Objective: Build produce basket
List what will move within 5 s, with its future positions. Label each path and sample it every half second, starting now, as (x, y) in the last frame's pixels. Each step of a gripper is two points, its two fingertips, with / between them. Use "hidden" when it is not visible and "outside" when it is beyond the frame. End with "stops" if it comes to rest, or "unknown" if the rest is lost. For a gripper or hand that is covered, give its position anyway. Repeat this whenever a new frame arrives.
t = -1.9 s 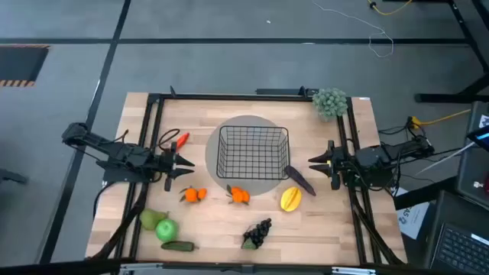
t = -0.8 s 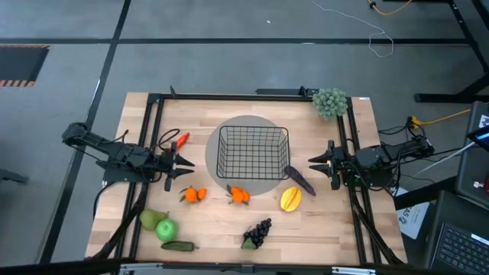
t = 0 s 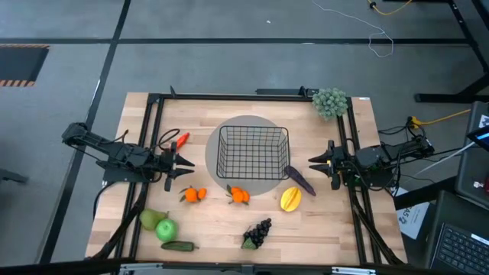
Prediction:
robot's right gripper: (309, 166)/(309, 161) (310, 164)/(310, 159) (315, 164)/(312, 158) (314, 166)/(312, 160) (311, 168)/(309, 163) (311, 169)/(309, 164) (312, 155)/(311, 149) (318, 160)/(319, 156) (321, 175)/(325, 171) (328, 182)/(333, 179) (332, 182)/(337, 180)

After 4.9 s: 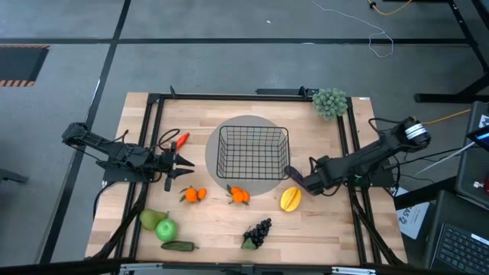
yellow pear: hidden (333, 165) (333, 165) (333, 165) (333, 164) (333, 162) (332, 160) (330, 156) (320, 147) (306, 139) (290, 134)
robot's right gripper: (331, 182)/(337, 180) (332, 182)/(337, 180) (330, 177)/(335, 176) (333, 178)/(339, 177) (328, 175)/(334, 174) (328, 172)/(334, 171) (329, 171)/(331, 171) (328, 170)/(329, 170) (319, 158)/(319, 158) (305, 150)/(305, 150) (293, 143)/(293, 143)

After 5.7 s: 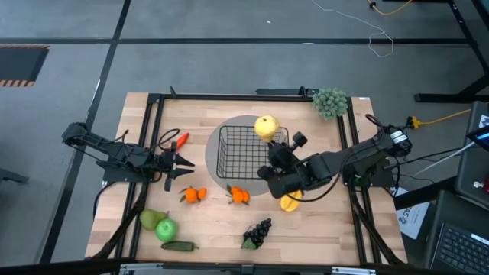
yellow pear: (267, 128) (254, 129) (241, 131) (231, 134) (235, 122) (237, 122) (239, 125) (241, 128) (261, 123) (286, 127) (264, 127)
robot's left gripper: (195, 167)/(195, 171) (195, 166)/(195, 171) (195, 165)/(195, 170) (195, 165)/(195, 170) (195, 165)/(195, 170) (195, 165)/(195, 170) (195, 158)/(195, 163) (195, 141)/(196, 146) (227, 142)/(228, 146) (239, 146)/(240, 151) (239, 146)/(239, 151)
robot's right gripper: (267, 140)/(267, 140) (257, 140)/(257, 140) (245, 144)/(245, 144) (237, 145)/(237, 145) (242, 132)/(242, 132) (239, 140)/(239, 140) (249, 154)/(249, 154) (248, 140)/(248, 140) (269, 135)/(269, 135) (286, 144)/(286, 144) (270, 131)/(270, 131)

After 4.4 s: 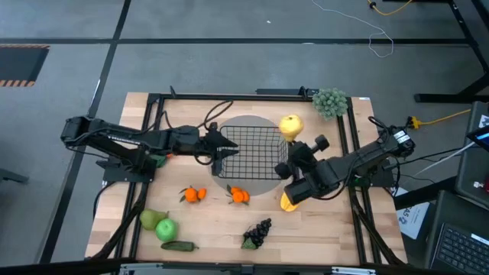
yellow pear: (291, 128) (264, 126) (262, 130) (260, 133) (258, 137) (256, 137) stops
robot's left gripper: (239, 146)/(239, 151) (239, 146)/(239, 151) (238, 146)/(239, 151) (243, 146)/(243, 151) (248, 149)/(249, 154) (249, 150)/(249, 157) (248, 145)/(249, 153) (251, 149)/(252, 157) (251, 147)/(252, 155) (251, 148)/(252, 154) (252, 151)/(252, 151)
robot's right gripper: (289, 141)/(289, 141) (269, 137)/(269, 137) (287, 143)/(287, 143) (273, 150)/(273, 150) (255, 151)/(255, 151) (251, 149)/(251, 149) (251, 152)/(251, 152) stops

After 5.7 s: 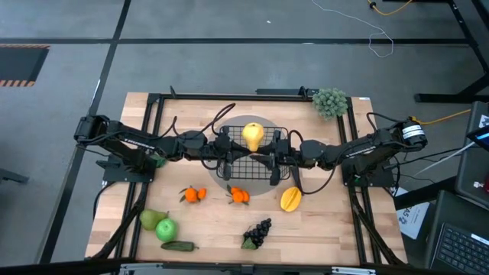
yellow pear: (253, 135) (250, 141) (250, 148) (252, 152) (252, 153) (252, 155) (252, 158) (252, 159) (251, 159) (255, 162) (266, 168)
robot's right gripper: (250, 157)/(251, 152) (250, 158)/(252, 151) (254, 164)/(256, 158) (262, 156)/(265, 151) (283, 169)/(283, 162) (293, 174)/(291, 167) (306, 169)/(304, 162) (307, 172)/(304, 166) stops

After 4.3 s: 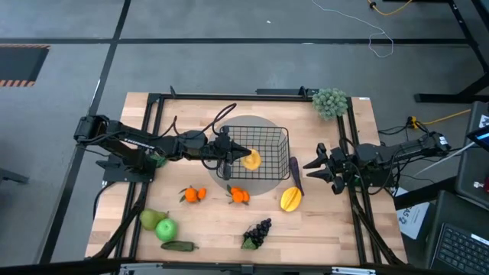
yellow pear: (251, 159) (262, 165) (267, 168) stops
robot's left gripper: (251, 152)/(251, 152) (251, 148)/(252, 152) (246, 153)/(247, 157) (217, 161)/(217, 165) (191, 139)/(193, 141) (179, 135)/(182, 137) (180, 133)/(185, 136) (178, 130)/(187, 135) (177, 136)/(185, 141) (174, 144)/(182, 149) (179, 141)/(185, 147)

